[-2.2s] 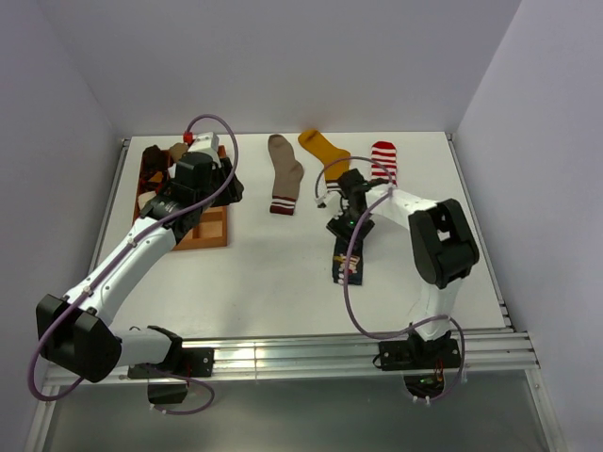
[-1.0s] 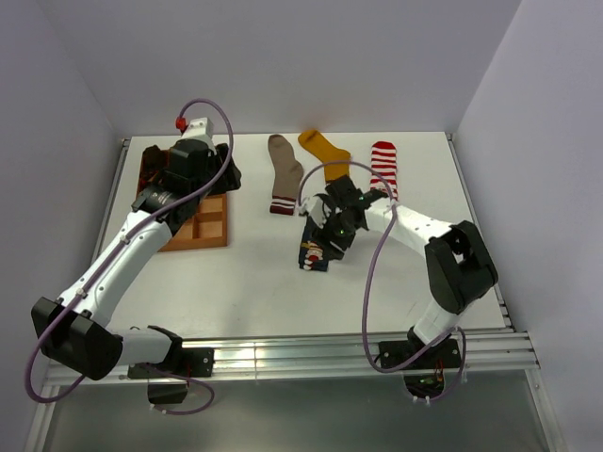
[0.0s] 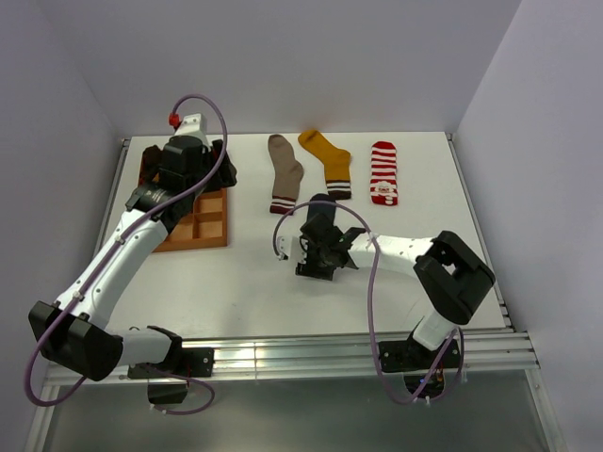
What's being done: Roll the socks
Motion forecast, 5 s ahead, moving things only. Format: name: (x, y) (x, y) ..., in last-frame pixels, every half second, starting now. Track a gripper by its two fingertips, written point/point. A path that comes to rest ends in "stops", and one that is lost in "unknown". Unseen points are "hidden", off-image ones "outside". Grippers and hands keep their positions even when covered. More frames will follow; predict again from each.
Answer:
navy patterned sock: (318, 234) (318, 236) (318, 241) (320, 244) (321, 245) (321, 245) (322, 244) (321, 247) (317, 252) (313, 257) (311, 259)
robot's left gripper: (212, 173)/(234, 169) (228, 189)/(242, 187) (261, 203)/(266, 204) (299, 242)/(306, 248) (314, 266)/(321, 273) (318, 270)/(324, 276) (325, 271)/(325, 271) (324, 274)/(324, 274) (312, 290)/(312, 290) stops
robot's right gripper: (318, 273)/(319, 256) (319, 272)/(320, 266) (323, 277)/(324, 275) (327, 278)/(328, 277) (329, 276)/(330, 276) (329, 274)/(331, 274) (330, 270)/(333, 271) (347, 253)/(354, 245) (337, 284)/(339, 268) (325, 305)/(323, 288) (321, 295)/(320, 288)

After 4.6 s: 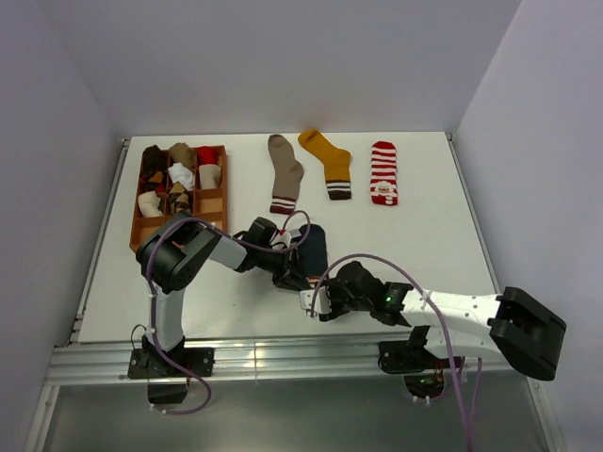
robot's left gripper: (310, 291)/(310, 291) (309, 293)/(309, 293) (298, 278)/(304, 275) (281, 271)/(283, 271) (303, 271)/(313, 276) (316, 274)/(324, 282) (321, 282)/(323, 283) (329, 283)/(329, 283) (320, 287)/(320, 287) (317, 295)/(317, 295) (315, 295)/(315, 295)
robot's right gripper: (323, 302)/(321, 286) (320, 292)/(319, 289) (326, 294)/(326, 292) (329, 293)/(328, 291) (329, 286)/(329, 286) (328, 286)/(328, 285) (330, 282)/(331, 282) (334, 275)/(338, 267) (345, 274)/(349, 259) (338, 300)/(336, 281) (328, 304)/(325, 286)

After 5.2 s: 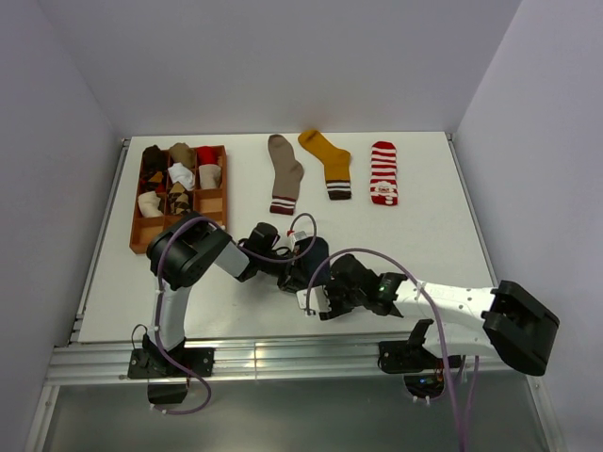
navy patterned sock: (312, 269) (311, 269) (314, 267) (318, 270) (323, 272) (325, 273) (328, 273) (330, 273) (330, 273) (327, 273) (325, 271)
robot's left gripper: (315, 295)/(315, 295) (312, 295)/(315, 293) (291, 281)/(298, 279) (284, 268)/(293, 270) (316, 280)/(325, 287) (320, 284)/(327, 290) (333, 291)/(333, 291) (329, 290)/(329, 290) (329, 291)/(329, 291) (326, 289)/(326, 289) (323, 288)/(325, 287)
robot's right gripper: (326, 305)/(323, 291) (321, 294)/(321, 291) (324, 292)/(324, 290) (328, 295)/(328, 295) (330, 294)/(330, 294) (331, 292)/(331, 292) (336, 289)/(337, 286) (350, 272)/(353, 263) (343, 290)/(344, 273) (333, 299)/(332, 283) (328, 294)/(328, 289)

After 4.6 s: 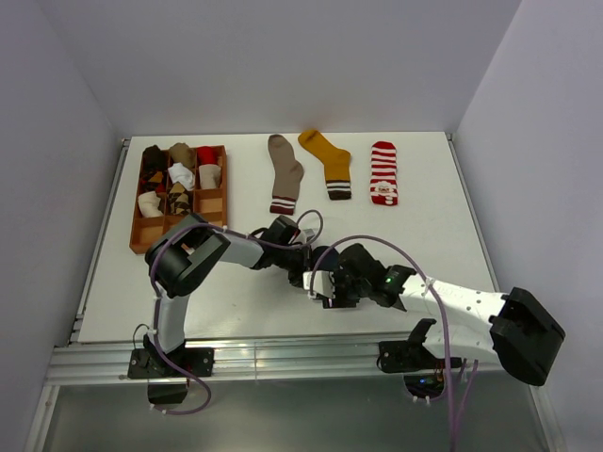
robot's left gripper: (326, 290)/(326, 290) (321, 288)/(324, 286) (298, 276)/(302, 273) (292, 265)/(300, 265) (311, 280)/(320, 286) (325, 286)/(327, 287) (334, 286)/(334, 286) (328, 291)/(328, 291) (320, 291)/(320, 291) stops
robot's right gripper: (332, 299)/(331, 283) (327, 294)/(327, 288) (327, 289)/(327, 285) (328, 290)/(328, 289) (332, 292)/(332, 291) (336, 293)/(336, 293) (340, 289)/(344, 282) (347, 269)/(354, 257) (350, 284)/(353, 263) (336, 301)/(335, 279) (331, 296)/(331, 290)

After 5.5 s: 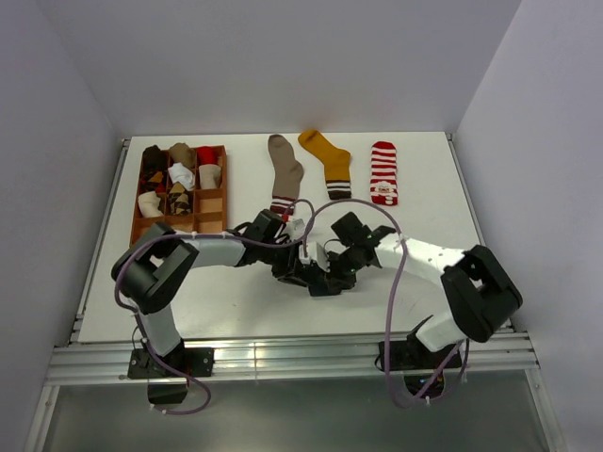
navy patterned sock: (323, 278) (325, 275) (328, 280) (330, 281) (334, 281) (339, 285) (334, 284) (333, 283) (330, 282) (327, 279) (327, 276)
robot's left gripper: (307, 284)/(312, 283) (292, 269)/(299, 270) (312, 269)/(321, 276) (321, 282)/(326, 287) (330, 284)/(330, 284) (334, 287)/(334, 287) (328, 285)/(328, 285) (328, 284)/(328, 284) (327, 284)/(328, 284) (312, 278)/(318, 276) (302, 266)/(312, 268)
robot's right gripper: (330, 290)/(330, 286) (330, 285)/(330, 283) (333, 290)/(333, 289) (333, 290)/(334, 289) (337, 283)/(342, 275) (354, 253)/(361, 243) (355, 280)/(358, 265) (342, 296)/(341, 279) (337, 291)/(337, 287) (333, 285)/(333, 282) (333, 282)/(334, 280)

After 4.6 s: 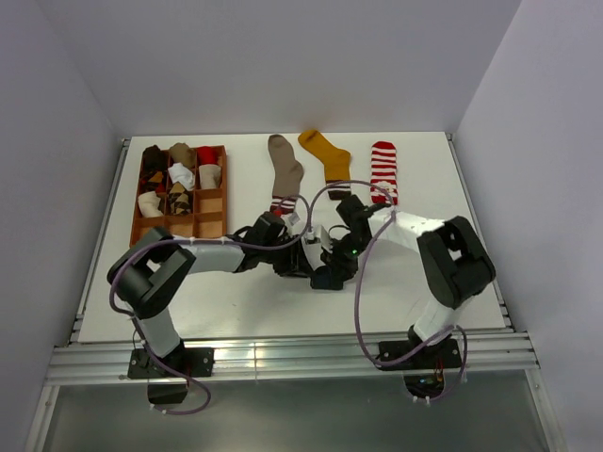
navy patterned sock: (327, 278) (327, 276) (330, 279) (334, 281) (340, 281) (351, 278) (350, 274) (352, 278) stops
robot's left gripper: (307, 275)/(314, 273) (309, 265)/(319, 269) (314, 271)/(324, 276) (320, 277)/(328, 283) (332, 280)/(332, 280) (346, 276)/(346, 276) (340, 274)/(340, 274) (342, 278)/(342, 278) stops
robot's right gripper: (333, 284)/(333, 281) (333, 282)/(334, 280) (336, 284)/(337, 283) (338, 286)/(339, 285) (342, 286)/(347, 282) (357, 282)/(367, 272) (362, 255)/(372, 250) (372, 263)/(379, 247) (367, 288)/(369, 264) (362, 291)/(361, 265) (362, 288)/(361, 275)

